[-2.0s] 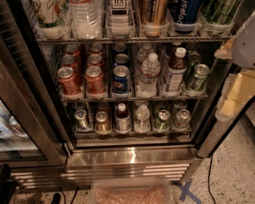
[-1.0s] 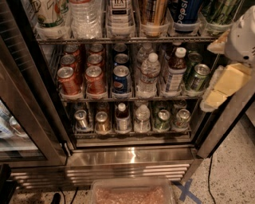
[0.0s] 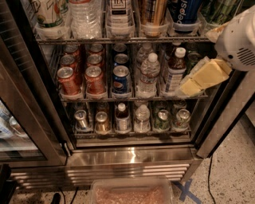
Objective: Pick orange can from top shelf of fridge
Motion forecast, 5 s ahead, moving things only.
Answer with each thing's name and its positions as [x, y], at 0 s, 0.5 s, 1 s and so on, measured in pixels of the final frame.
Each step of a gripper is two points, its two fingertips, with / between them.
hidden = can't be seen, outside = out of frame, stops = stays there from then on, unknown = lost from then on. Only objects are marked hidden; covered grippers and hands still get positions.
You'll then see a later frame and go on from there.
robot gripper: [178, 94]/[206, 35] [172, 84]/[207, 33] [169, 79]/[208, 31] [161, 64]/[197, 27] [152, 44]/[185, 19] [150, 32]/[190, 7] [151, 23]/[194, 4] [151, 22]/[193, 6] [151, 22]/[191, 6] [153, 20]/[187, 6] [152, 27]/[186, 13]

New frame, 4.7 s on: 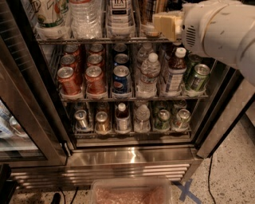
robot gripper: [154, 20]/[183, 7] [151, 31]/[187, 16] [146, 31]/[185, 15] [140, 28]/[181, 11] [133, 28]/[179, 11] [138, 26]/[181, 10] [140, 24]/[184, 9] [137, 24]/[184, 9] [134, 25]/[184, 9] [133, 24]/[182, 9] [132, 18]/[175, 6]

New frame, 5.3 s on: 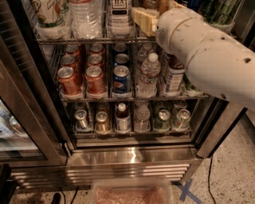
orange can: [154, 14] [154, 14] [154, 14] [154, 14] [153, 14] [154, 8] [155, 2] [160, 1] [171, 4] [177, 11] [173, 29]
robot gripper: [133, 12]/[171, 2] [134, 12]/[170, 3] [137, 13]/[168, 4] [137, 12]/[167, 4] [138, 11]/[166, 4] [138, 6]/[168, 1] [139, 0]/[169, 0] [147, 0]/[173, 0] [156, 0]/[180, 0] [161, 7]/[184, 6] [155, 29]/[180, 23]

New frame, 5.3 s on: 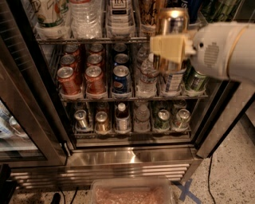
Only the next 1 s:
orange can: [171, 40] [148, 77] [127, 96]
robot gripper: [151, 44]/[177, 34] [129, 82]/[156, 70] [108, 104]/[135, 87]

